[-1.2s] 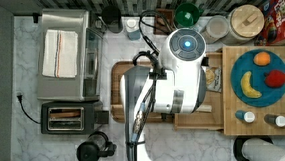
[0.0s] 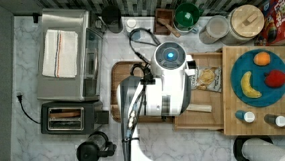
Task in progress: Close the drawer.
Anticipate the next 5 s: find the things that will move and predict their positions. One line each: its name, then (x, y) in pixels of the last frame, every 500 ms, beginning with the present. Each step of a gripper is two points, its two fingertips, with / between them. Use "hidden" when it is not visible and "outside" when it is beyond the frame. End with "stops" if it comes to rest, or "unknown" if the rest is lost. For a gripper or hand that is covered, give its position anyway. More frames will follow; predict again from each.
wooden drawer with black handle: (198, 91) (198, 91) (198, 91) (198, 91) (198, 91) (204, 91) (210, 91) (226, 91) (240, 91) stops
bag of potato chips: (202, 78) (202, 78) (202, 78) (202, 78) (202, 78) (207, 78) (213, 78) hidden hidden hidden hidden
cream rectangular stick: (199, 108) (199, 108) (199, 108) (199, 108) (199, 108) (204, 108) (210, 108) hidden hidden hidden hidden
gripper: (170, 86)/(153, 75) (156, 88)/(145, 84) (148, 88)/(144, 87) (148, 84)/(145, 84) (157, 89)/(153, 90) (166, 88)/(163, 89) (171, 87)/(168, 88) (188, 86)/(185, 86) (208, 86)/(204, 86) stops

